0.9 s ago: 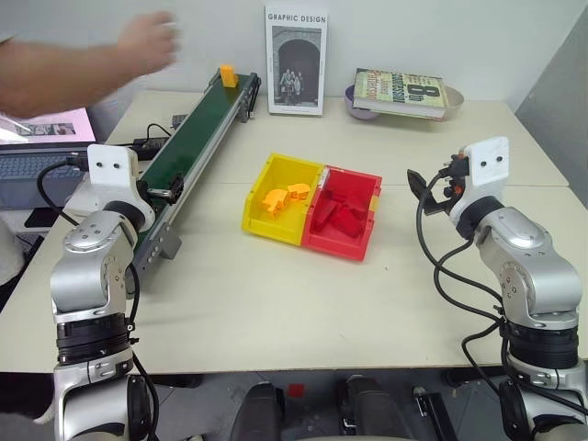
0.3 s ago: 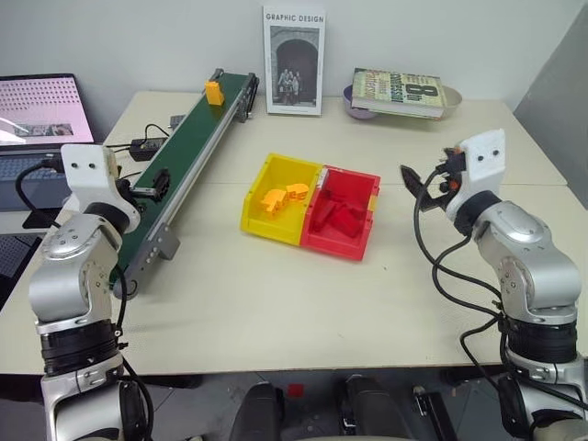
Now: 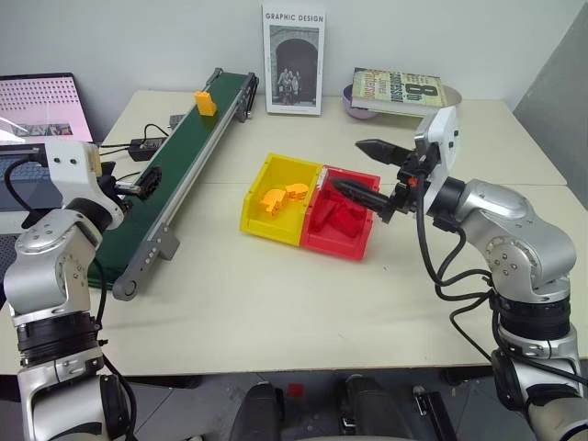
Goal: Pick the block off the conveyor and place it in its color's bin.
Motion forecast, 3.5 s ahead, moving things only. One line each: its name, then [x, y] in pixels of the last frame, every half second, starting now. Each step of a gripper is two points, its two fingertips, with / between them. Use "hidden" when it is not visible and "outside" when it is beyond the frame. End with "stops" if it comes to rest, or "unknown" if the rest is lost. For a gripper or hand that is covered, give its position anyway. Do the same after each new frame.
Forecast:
yellow-orange block: [205, 104] [192, 121] [176, 142] [157, 167] [136, 190] [137, 190] [243, 174] [286, 206]
left gripper: [159, 167]/[115, 163] [162, 168]/[119, 162] [164, 175]/[123, 169] [165, 181]/[126, 174] [155, 195]/[126, 188] [162, 190]/[141, 183] [265, 179]/[248, 168] [300, 181]/[276, 160]
right gripper: [330, 180]/[356, 143] [317, 195]/[336, 154] [312, 198]/[332, 156] [308, 207]/[325, 162] [309, 207]/[326, 162] [312, 204]/[332, 162] [332, 232]/[356, 191] [340, 234]/[369, 195]

